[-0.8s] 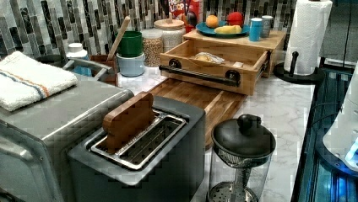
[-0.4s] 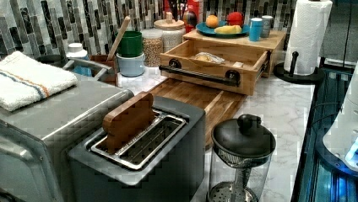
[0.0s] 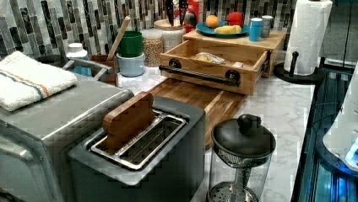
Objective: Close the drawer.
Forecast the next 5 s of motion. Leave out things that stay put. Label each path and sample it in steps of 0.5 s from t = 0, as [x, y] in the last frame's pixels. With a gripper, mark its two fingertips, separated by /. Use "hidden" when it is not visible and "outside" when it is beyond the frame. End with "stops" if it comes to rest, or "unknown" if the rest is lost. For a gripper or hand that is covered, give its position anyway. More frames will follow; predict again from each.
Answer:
wooden drawer with black handle: [214, 65] [214, 65] [214, 65] [214, 65] [214, 65] [214, 65] [215, 64] [220, 60] [226, 55] [228, 53] [229, 52]
black robot gripper: [172, 26]/[181, 25] [169, 41]/[186, 35] [170, 55]/[180, 50] [171, 70]/[175, 65] [177, 81]/[178, 77] [188, 87]/[189, 85] [194, 88]/[195, 85] [197, 83]/[198, 81] [208, 73]/[209, 70] [210, 69]/[211, 67] [211, 67]/[213, 65]

